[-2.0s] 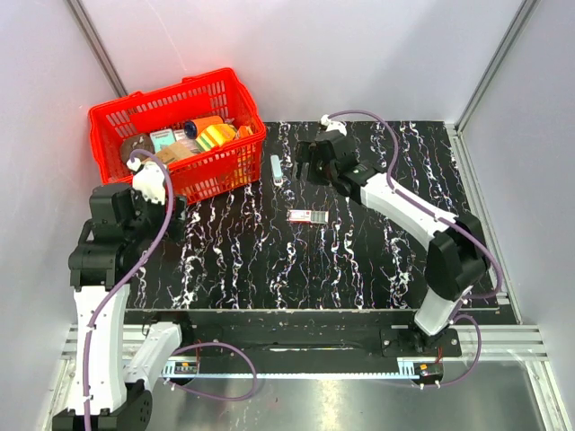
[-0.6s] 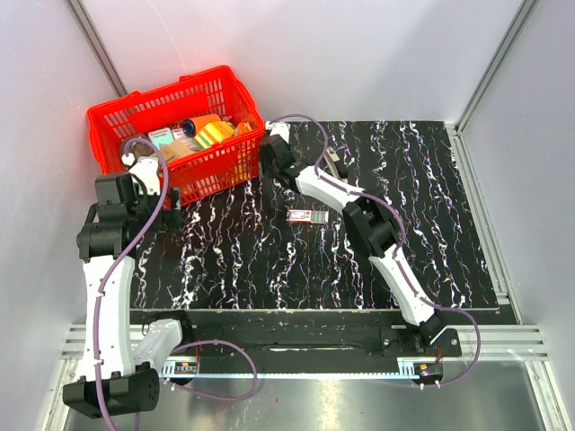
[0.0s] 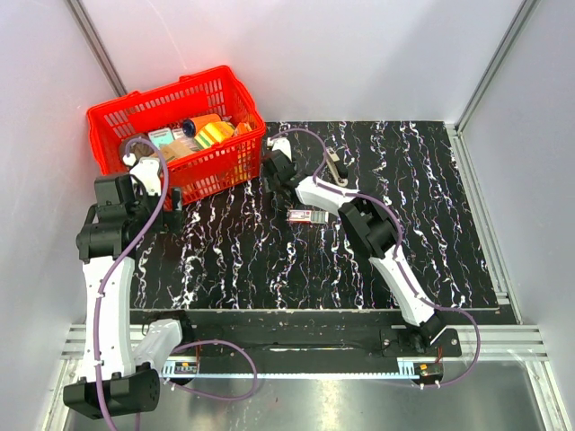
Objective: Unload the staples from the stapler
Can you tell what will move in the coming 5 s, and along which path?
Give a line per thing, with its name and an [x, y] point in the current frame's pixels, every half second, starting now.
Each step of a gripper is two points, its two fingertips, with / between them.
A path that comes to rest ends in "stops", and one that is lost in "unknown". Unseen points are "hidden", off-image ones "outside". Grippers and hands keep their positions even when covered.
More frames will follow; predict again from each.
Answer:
light blue stapler: hidden hidden hidden hidden hidden hidden hidden [228, 218] [216, 216] [222, 220] [220, 228]
left gripper: [176, 233]/[159, 232] [175, 233]/[158, 233] [174, 236]/[158, 235] [177, 243]/[160, 242] [178, 252]/[162, 251] [179, 253]/[163, 252] [185, 253]/[169, 252] [206, 248]/[189, 251] [207, 246]/[192, 249] [210, 239]/[197, 246] [213, 238]/[201, 246]
right gripper: [269, 189]/[283, 189] [270, 189]/[283, 189] [271, 190]/[283, 190] [267, 217]/[279, 221] [226, 255]/[236, 261] [223, 254]/[233, 260] [223, 247]/[232, 255] [224, 229]/[234, 240] [214, 226]/[227, 239] [212, 233]/[227, 246] [215, 243]/[231, 254]

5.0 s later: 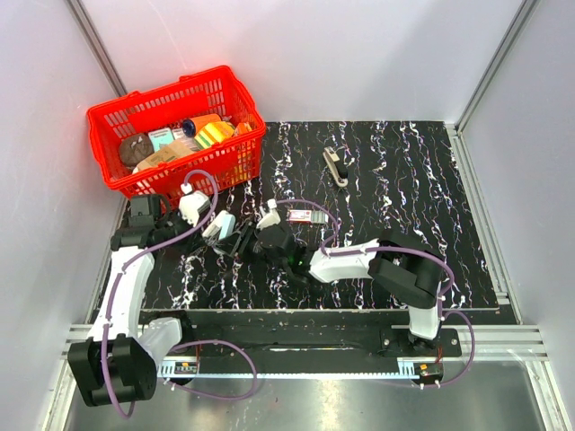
light blue stapler: [220, 229] [221, 235] [226, 244] [230, 249] [231, 249] [232, 249] [234, 254] [232, 256] stops
left gripper: [213, 238]/[201, 246] [217, 237]/[207, 244] [224, 242]/[216, 249] [228, 244]/[222, 251] [221, 244]/[213, 252] [213, 244]/[203, 253] [204, 246]/[191, 256] [201, 245]/[189, 256] [198, 245]/[187, 256] [195, 244]/[184, 257] [194, 243]/[182, 259]
right gripper: [216, 243]/[231, 254] [216, 252]/[231, 260] [227, 261]/[242, 268] [228, 263]/[243, 268] [229, 263]/[243, 268] [229, 262]/[243, 268] [230, 265]/[243, 270] [226, 270]/[243, 269] [222, 274]/[243, 267] [243, 249]/[263, 241] [275, 209]/[293, 205]

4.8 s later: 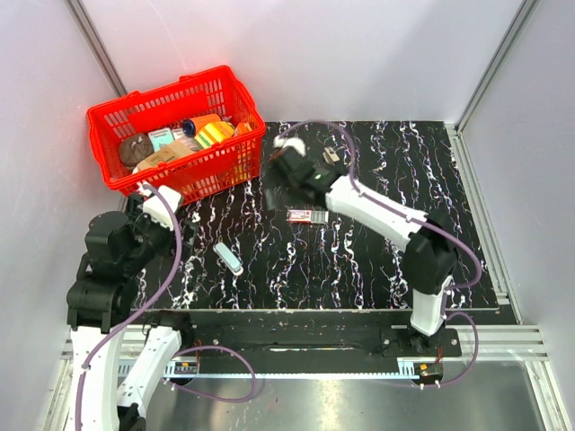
red and white staple box: [307, 216] [307, 216] [307, 216] [307, 216] [306, 225] [306, 233] [303, 252] [302, 264] stops
left gripper: [192, 244]/[181, 259] [197, 242]/[183, 259] [197, 244]/[183, 261] [192, 251]/[181, 266] [191, 258]/[180, 272] [189, 265]/[179, 277] [189, 268]/[179, 281] [189, 269]/[180, 282] [189, 265]/[179, 278] [191, 255]/[179, 268] [198, 243]/[186, 258]
right gripper: [270, 209]/[288, 205] [283, 208]/[299, 205] [289, 209]/[304, 207] [292, 211]/[305, 210] [294, 219]/[308, 219] [296, 227]/[310, 228] [295, 245]/[309, 247] [293, 259]/[307, 260] [300, 220]/[316, 221] [321, 170]/[338, 169] [333, 165]/[350, 163]

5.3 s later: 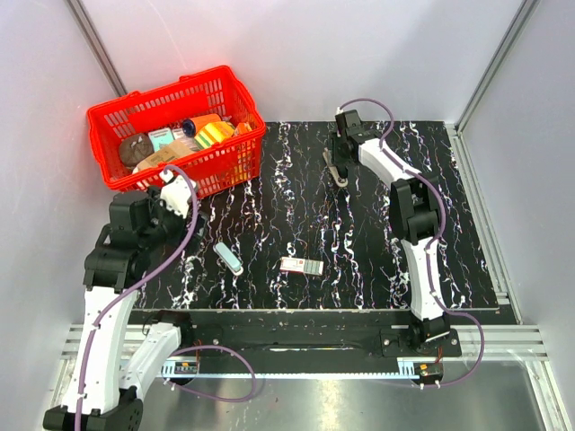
beige and black stapler: [335, 167] [336, 167] [335, 173] [319, 187] [288, 202] [281, 205] [280, 206] [284, 208] [288, 210] [292, 218] [296, 225]
left gripper: [204, 238]/[191, 254] [205, 235]/[193, 251] [210, 236]/[197, 252] [227, 237]/[212, 253] [255, 240]/[239, 252] [270, 238]/[254, 248] [280, 236]/[264, 244] [284, 226]/[271, 234] [287, 215]/[278, 224] [290, 212]/[284, 220] [293, 211]/[289, 220]
right gripper: [333, 168]/[349, 166] [333, 169]/[346, 167] [331, 179]/[343, 178] [315, 193]/[326, 196] [285, 208]/[293, 217] [279, 213]/[287, 224] [277, 217]/[287, 227] [279, 225]/[290, 235] [281, 232]/[294, 242] [286, 241]/[299, 249] [292, 248]/[305, 256]

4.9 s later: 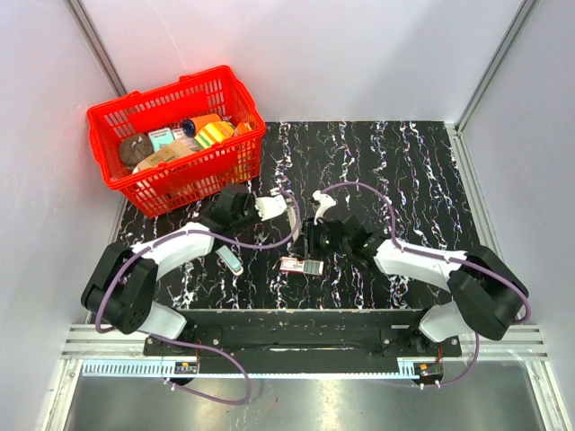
beige and black stapler: [296, 225] [299, 218] [309, 191] [311, 201] stops
left gripper: [293, 211]/[289, 220] [289, 214]/[283, 223] [265, 230]/[250, 237] [232, 234]/[218, 244] [217, 235]/[203, 245] [206, 204]/[169, 198] [255, 219]/[235, 212] [285, 235]/[273, 234] [291, 246]/[279, 251] [283, 253]/[273, 257] [281, 254]/[277, 257]
right gripper: [292, 248]/[305, 256] [295, 239]/[307, 248] [305, 205]/[315, 214] [305, 211]/[318, 212] [299, 210]/[320, 208] [307, 212]/[321, 215] [318, 218]/[320, 233] [322, 222]/[324, 241] [324, 224]/[328, 242] stops

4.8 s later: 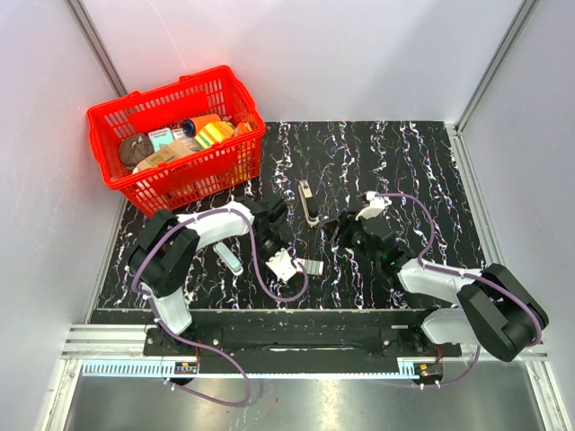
small strip of staples: hidden hidden hidden hidden hidden [293, 176] [293, 187] [295, 186] [295, 190] [295, 194] [295, 198]
left gripper: [276, 256]/[271, 259] [292, 251]/[287, 254] [296, 252]/[291, 255] [295, 218]/[291, 221] [293, 187]/[291, 189] [293, 174]/[292, 177] [293, 184]/[292, 187] [296, 181]/[295, 185] [291, 176]/[290, 180] [286, 171]/[285, 176] [280, 184]/[276, 190]
right gripper: [325, 225]/[332, 243] [325, 225]/[332, 244] [325, 225]/[332, 244] [325, 218]/[335, 237] [319, 207]/[329, 226] [301, 191]/[310, 205] [294, 187]/[297, 193] [294, 187]/[295, 191] [294, 190]/[295, 194] [294, 193]/[295, 197] [302, 206]/[303, 209]

